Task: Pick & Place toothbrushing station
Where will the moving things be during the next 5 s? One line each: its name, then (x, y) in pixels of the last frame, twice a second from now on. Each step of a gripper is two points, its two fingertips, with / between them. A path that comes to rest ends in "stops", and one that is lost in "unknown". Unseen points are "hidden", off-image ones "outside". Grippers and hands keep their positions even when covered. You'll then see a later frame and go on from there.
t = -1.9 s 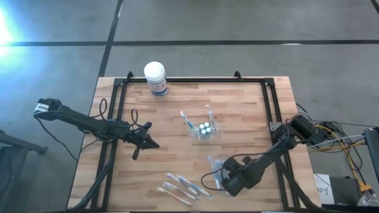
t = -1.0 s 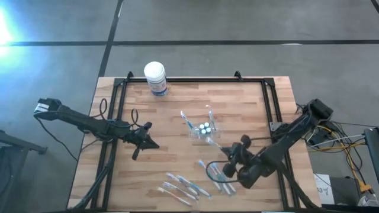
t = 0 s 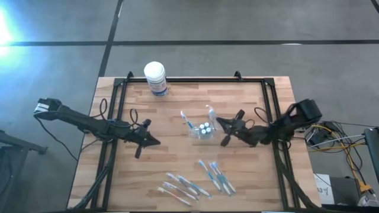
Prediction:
robot's right gripper: (217, 118)/(217, 118) (211, 119)/(211, 119) (211, 121)/(211, 121) (213, 122)/(213, 122) (213, 124)/(214, 122) (213, 124)/(216, 120) (216, 131)/(216, 131) (224, 157)/(224, 157) (225, 174)/(225, 172) (224, 181)/(228, 176) (225, 183)/(228, 178)

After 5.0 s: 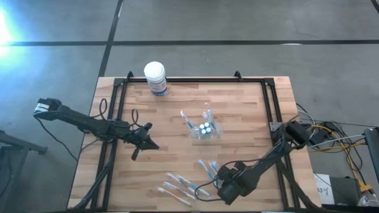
light blue and white toothbrush: (224, 177) (224, 178) (224, 172) (219, 161) (204, 155) (192, 150) (191, 150) (189, 149) (188, 149) (185, 147) (172, 136)
robot's left gripper: (159, 148)/(159, 148) (159, 148)/(159, 148) (159, 148)/(159, 148) (159, 147)/(159, 148) (160, 151)/(160, 151) (172, 155)/(168, 161) (182, 142)/(177, 157) (186, 139)/(182, 153) (184, 145)/(183, 150) (183, 147)/(182, 148) (166, 134)/(166, 135)
robot's right gripper: (225, 183)/(228, 178) (227, 182)/(229, 178) (231, 174)/(231, 174) (218, 164)/(218, 164) (197, 154)/(197, 153) (190, 147)/(190, 147) (187, 146)/(187, 146) (184, 147)/(184, 146) (183, 146)/(183, 145) (183, 146)/(184, 144) (191, 144)/(193, 138)

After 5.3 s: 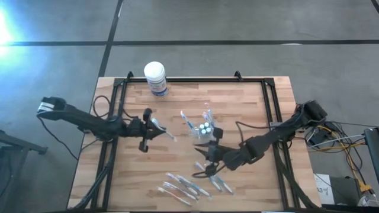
light blue and white toothbrush: (164, 130) (179, 126) (189, 124) (189, 125) (190, 125) (190, 127) stops
robot's left gripper: (165, 129)/(165, 130) (181, 126)/(181, 127) (192, 122)/(192, 122) (194, 125)/(194, 126) (193, 124)/(194, 130) (190, 121)/(192, 128) (182, 114)/(184, 122) (174, 118)/(174, 119) (183, 123)/(183, 123) (185, 121)/(185, 122) (153, 135)/(153, 136)
robot's right gripper: (195, 148)/(196, 146) (208, 151)/(208, 151) (215, 149)/(215, 149) (213, 149)/(213, 149) stops

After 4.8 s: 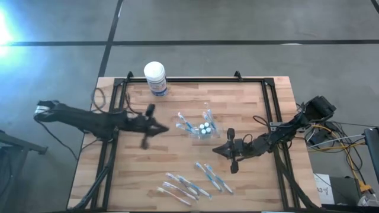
blue and white toothbrush: (219, 179) (219, 179) (219, 179) (219, 179) (219, 179) (219, 179) (219, 179) (218, 179) (217, 176) (211, 159) (202, 151)
robot's left gripper: (170, 126)/(170, 127) (147, 131)/(147, 131) (148, 135)/(148, 136) (147, 136)/(147, 137) (148, 133)/(148, 134) (148, 134)/(148, 134) (148, 134)/(148, 134) (148, 134)/(148, 134) (148, 134)/(148, 135) (149, 135)/(148, 135) (156, 138)/(155, 140)
robot's right gripper: (212, 150)/(212, 150) (210, 154)/(210, 154) (218, 163)/(218, 163) (220, 176)/(220, 176) (221, 185)/(224, 179) (221, 186)/(225, 179) (223, 182)/(225, 177) (224, 180)/(224, 180) (224, 179)/(224, 178) (217, 162)/(217, 162) (195, 151)/(195, 151)

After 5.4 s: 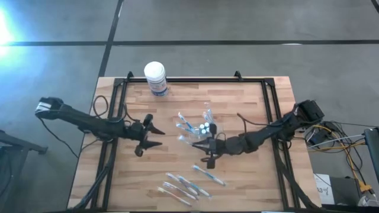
light blue and white toothbrush: (187, 129) (187, 129) (187, 129) (187, 129) (188, 128) (189, 126) (191, 123) (193, 122) stops
blue and white toothbrush: (194, 145) (190, 144) (189, 144) (187, 144) (182, 141) (185, 135) (187, 128) stops
robot's left gripper: (165, 134)/(162, 143) (179, 137)/(176, 148) (188, 139)/(186, 149) (187, 144)/(187, 145) (180, 142)/(180, 143) (176, 141)/(176, 142) (187, 126)/(188, 127) (192, 124)/(192, 125) (193, 126)/(193, 127) (193, 127)/(194, 129) (190, 125)/(192, 131)
robot's right gripper: (193, 146)/(193, 145) (188, 144)/(188, 144) (187, 144)/(187, 144) (187, 145)/(187, 144) (189, 146)/(189, 142) (198, 155)/(198, 154) stops

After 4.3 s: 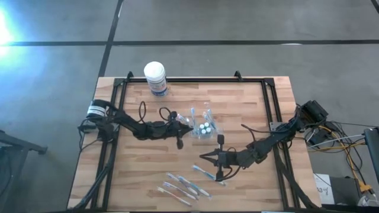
bright blue and white toothbrush: (209, 175) (209, 175) (209, 175) (209, 175) (209, 175) (209, 175) (209, 175) (209, 175) (209, 175) (208, 174) (209, 163)
robot's left gripper: (194, 128)/(194, 129) (191, 125)/(193, 131) (185, 124)/(186, 132) (162, 125)/(161, 132) (145, 133)/(145, 133) (146, 136)/(146, 136) stops
robot's right gripper: (200, 156)/(200, 156) (200, 156)/(200, 156) (200, 156)/(200, 156) (200, 156)/(200, 156) (205, 162)/(205, 161) (213, 166)/(213, 166) (209, 178)/(210, 175) (206, 179)/(209, 171) (207, 177)/(209, 171) (208, 173)/(208, 172) (204, 161)/(204, 160)

